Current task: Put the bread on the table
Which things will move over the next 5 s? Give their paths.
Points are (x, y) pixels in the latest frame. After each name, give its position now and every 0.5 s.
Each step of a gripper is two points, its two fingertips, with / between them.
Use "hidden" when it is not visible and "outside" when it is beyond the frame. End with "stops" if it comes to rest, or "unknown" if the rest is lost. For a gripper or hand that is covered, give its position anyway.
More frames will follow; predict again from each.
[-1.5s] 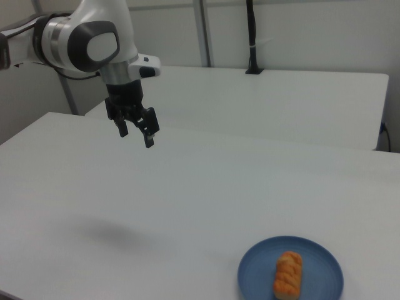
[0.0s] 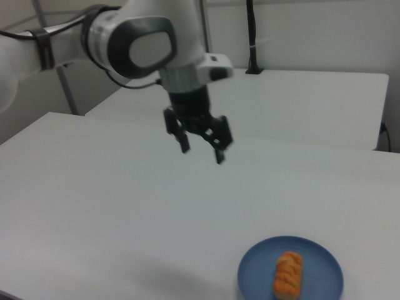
golden bread roll: (288, 276) (288, 276) (288, 276) (288, 274) (285, 266) (283, 258) (271, 240) (222, 184) (176, 160) (133, 163) (128, 183)
gripper: (222, 162)/(190, 153) (278, 220)/(239, 210) (315, 265)/(277, 258) (309, 281)/(274, 275) (298, 286)/(282, 283) (295, 281)/(288, 280) (279, 247)/(274, 246) (235, 186)/(231, 185) (173, 151)/(169, 150) (133, 167)/(130, 166) (128, 202)/(124, 202)

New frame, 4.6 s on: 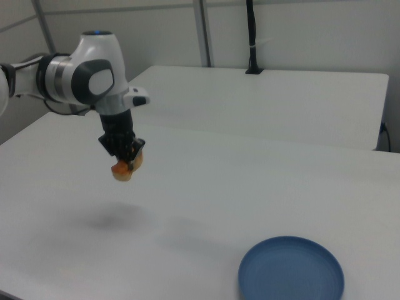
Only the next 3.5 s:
golden bread roll: (127, 164) (128, 185) (129, 203) (131, 204) stops
gripper: (130, 171)/(127, 170) (127, 204)/(124, 204) (134, 208)/(118, 205) (135, 210)/(116, 207) (135, 210)/(115, 207) (138, 204)/(117, 201) (147, 176)/(125, 173) (150, 155)/(128, 148)

